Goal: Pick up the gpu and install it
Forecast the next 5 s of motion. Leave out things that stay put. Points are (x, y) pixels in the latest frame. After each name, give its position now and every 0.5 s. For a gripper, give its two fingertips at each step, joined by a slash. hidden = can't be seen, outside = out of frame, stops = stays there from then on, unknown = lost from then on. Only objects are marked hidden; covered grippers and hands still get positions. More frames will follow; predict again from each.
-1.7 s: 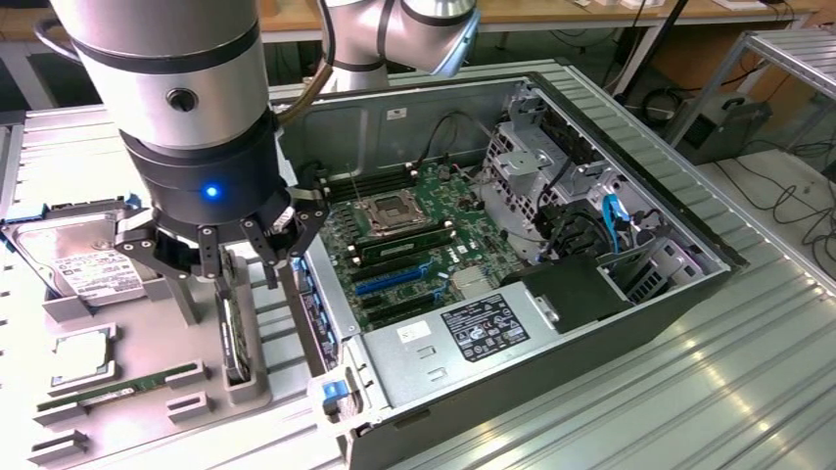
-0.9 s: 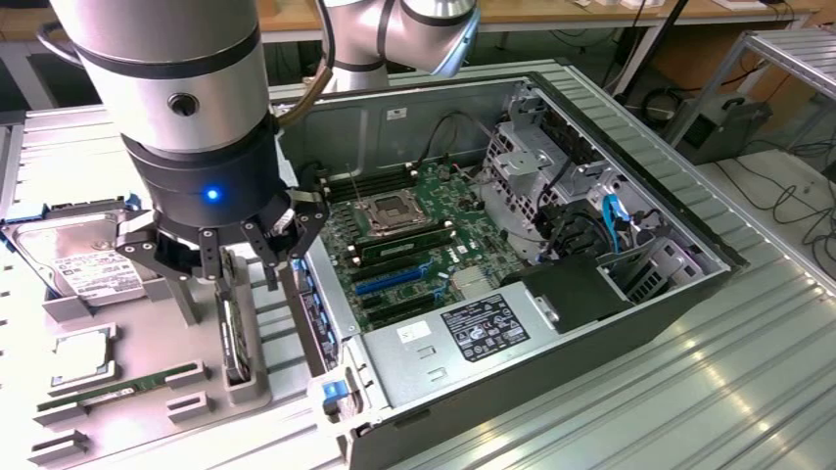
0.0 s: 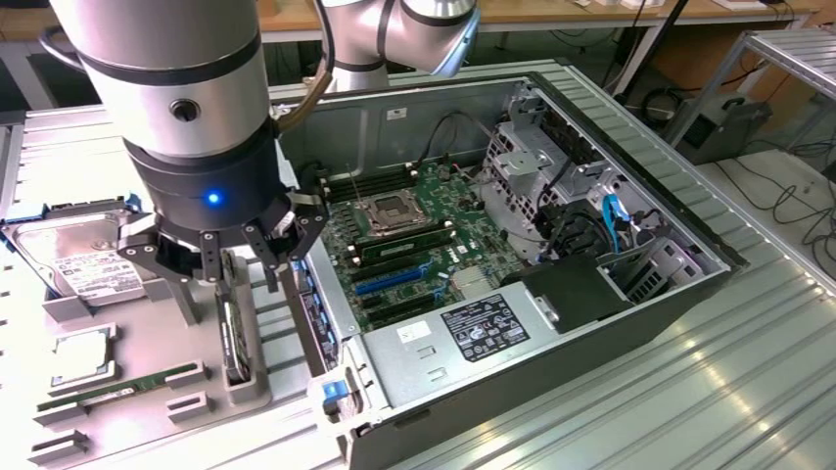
gripper: (271, 284)/(230, 293) (271, 285)/(231, 294) (271, 286)/(231, 295) (271, 287)/(231, 296) (272, 293)/(233, 302) (274, 303)/(236, 312) stops

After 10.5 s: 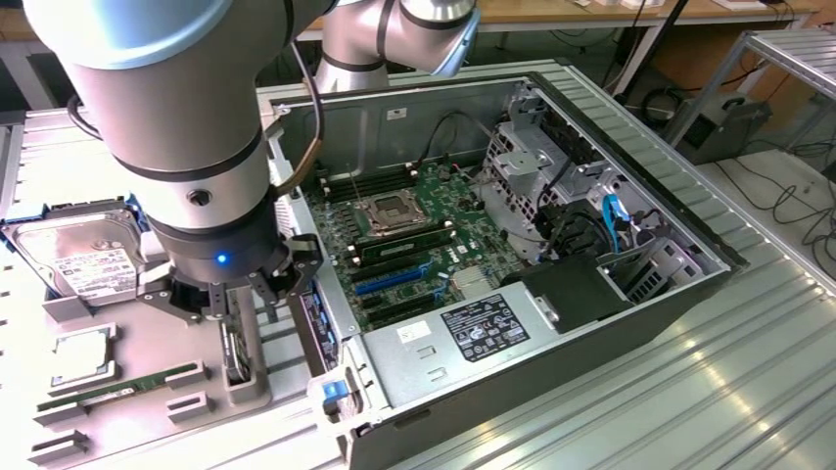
gripper: (271, 315)/(234, 324) (270, 316)/(234, 325) (270, 316)/(234, 325) (269, 317)/(233, 326) (268, 318)/(232, 327) (264, 317)/(228, 326) (262, 314)/(226, 323) (258, 312)/(222, 320) stops

